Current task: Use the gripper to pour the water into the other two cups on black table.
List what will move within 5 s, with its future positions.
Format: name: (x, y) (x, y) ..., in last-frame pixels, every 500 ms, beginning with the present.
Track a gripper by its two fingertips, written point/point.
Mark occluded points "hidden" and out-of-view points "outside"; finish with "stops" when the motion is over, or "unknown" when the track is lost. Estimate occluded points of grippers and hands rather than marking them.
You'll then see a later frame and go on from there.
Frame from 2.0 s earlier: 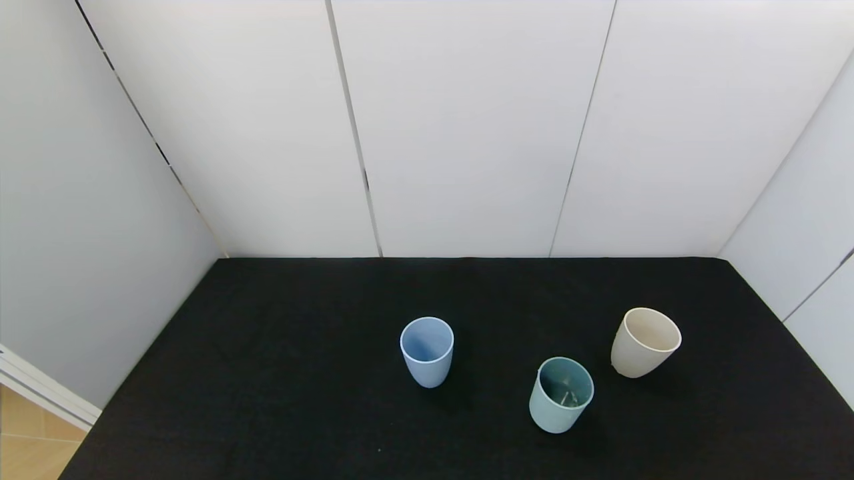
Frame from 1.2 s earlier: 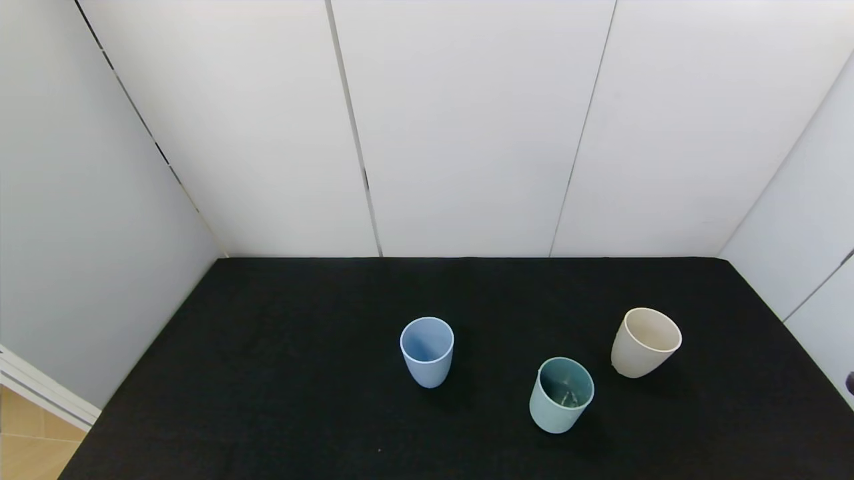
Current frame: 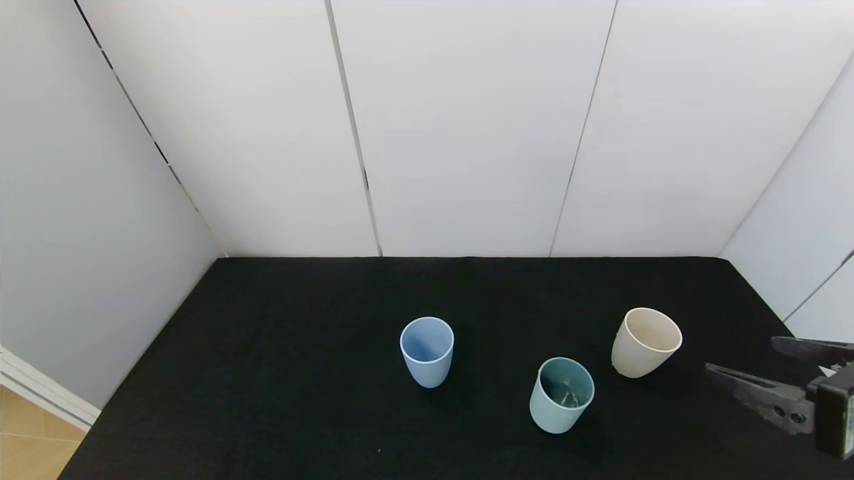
robot's right gripper: (711, 370)/(773, 342) (625, 396)/(682, 359) (588, 434)/(641, 393) (568, 439)/(621, 401) (550, 429)/(602, 396) (532, 416)/(582, 387) (533, 407)/(583, 382) (529, 403)/(579, 378) (525, 404)/(574, 379) (529, 403)/(573, 381) (534, 399)/(569, 382)

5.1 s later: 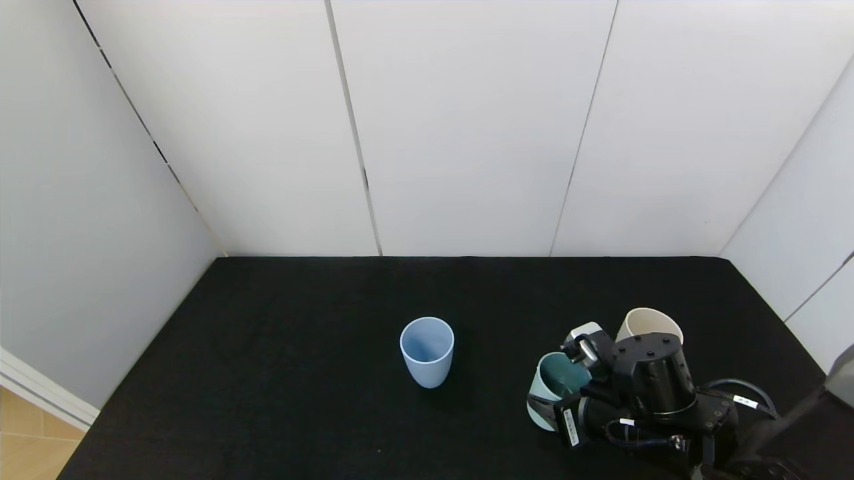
teal cup: (559, 391) (583, 341) (628, 281) (705, 264) (764, 283) (775, 305) (759, 310) (737, 305) (714, 298) (701, 295) (696, 294)
robot's right gripper: (535, 397)/(569, 381) (556, 349)/(592, 332) (596, 286)/(635, 268) (673, 266)/(717, 247) (732, 294)/(778, 267) (747, 332)/(785, 297) (741, 344)/(766, 303) (731, 328)/(751, 288) (709, 322)/(723, 281) (704, 317)/(712, 274) (708, 314)/(709, 271)

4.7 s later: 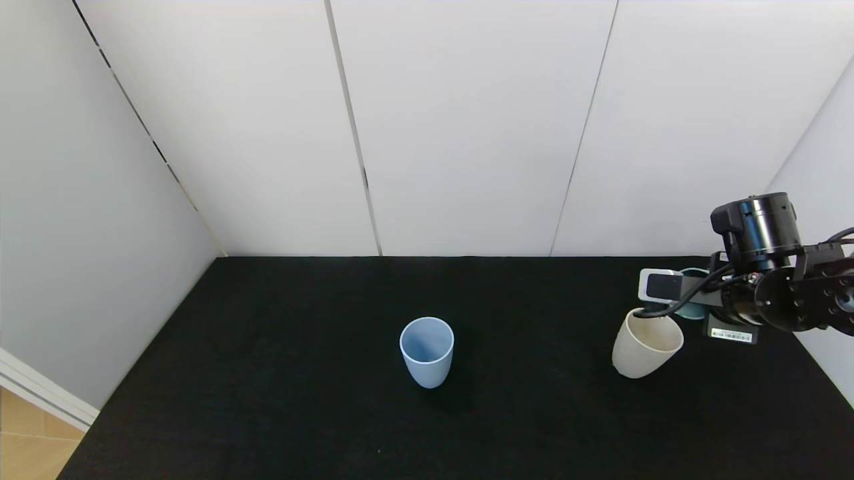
teal cup: (699, 295) (694, 293) (695, 292) (696, 290) (695, 286) (678, 261) (636, 231) (555, 239) (487, 269) (467, 285) (465, 290)
robot's right gripper: (705, 316)/(711, 273) (707, 313)/(707, 269) (703, 312)/(702, 268) (705, 310)/(704, 266) (697, 311)/(707, 269) (688, 291)/(708, 250) (626, 254)/(658, 218) (539, 275)/(569, 235) (491, 297)/(514, 254) (488, 313)/(498, 268) (475, 311)/(479, 266)

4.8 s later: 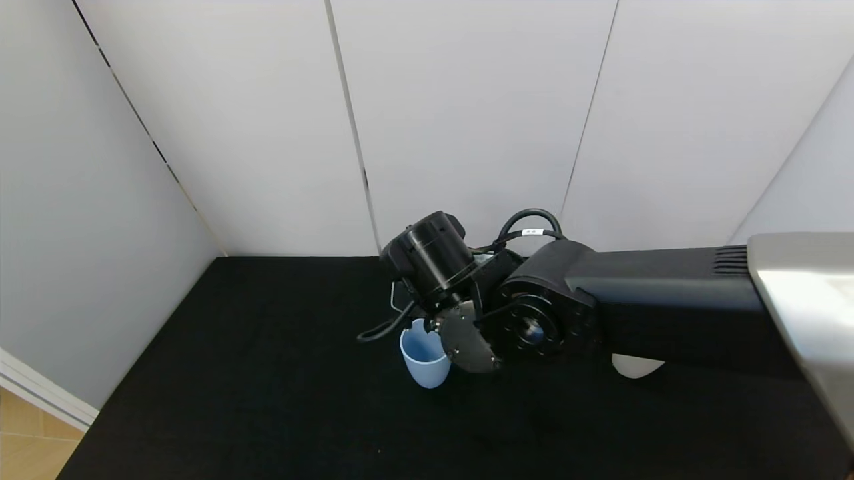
teal cup: (464, 288) (465, 292) (466, 296) (469, 297) (474, 290) (478, 285) (478, 285) (477, 286) (480, 292) (492, 307) (514, 321)
robot's right gripper: (482, 309)/(489, 264) (466, 322)/(467, 276) (468, 328)/(466, 283) (475, 322)/(471, 278) (486, 301)/(480, 257) (487, 300)/(480, 256) (477, 308)/(469, 264) (478, 310)/(467, 266) (469, 303)/(462, 259) (459, 294)/(481, 253) (496, 340)/(539, 314)

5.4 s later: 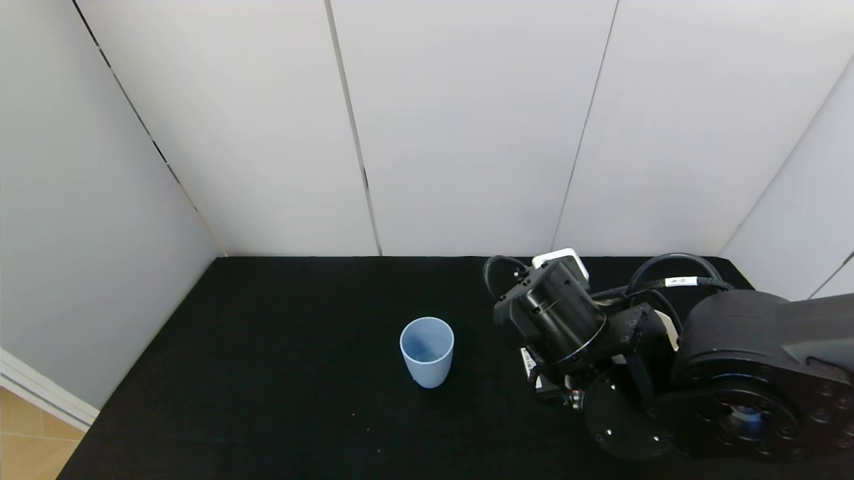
teal cup: (555, 333) (562, 339) (549, 350) (548, 368) (548, 385) (546, 401) (549, 411) (552, 417) stops
robot's right gripper: (533, 343)/(584, 332) (537, 341)/(589, 336) (519, 351)/(568, 343) (521, 373)/(565, 360) (522, 396)/(566, 383) (519, 408)/(563, 395) (518, 416)/(562, 402) (519, 420)/(562, 406) (512, 419)/(567, 402) (515, 396)/(577, 383) (529, 362)/(598, 349)

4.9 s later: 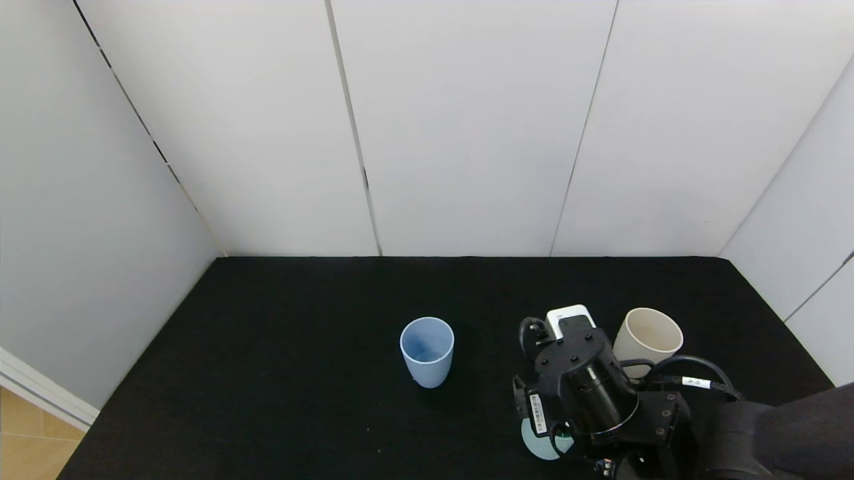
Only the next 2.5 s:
robot's right gripper: (522, 375)/(588, 362) (574, 316)/(654, 299) (665, 323)/(757, 308) (812, 415)/outside outside outside

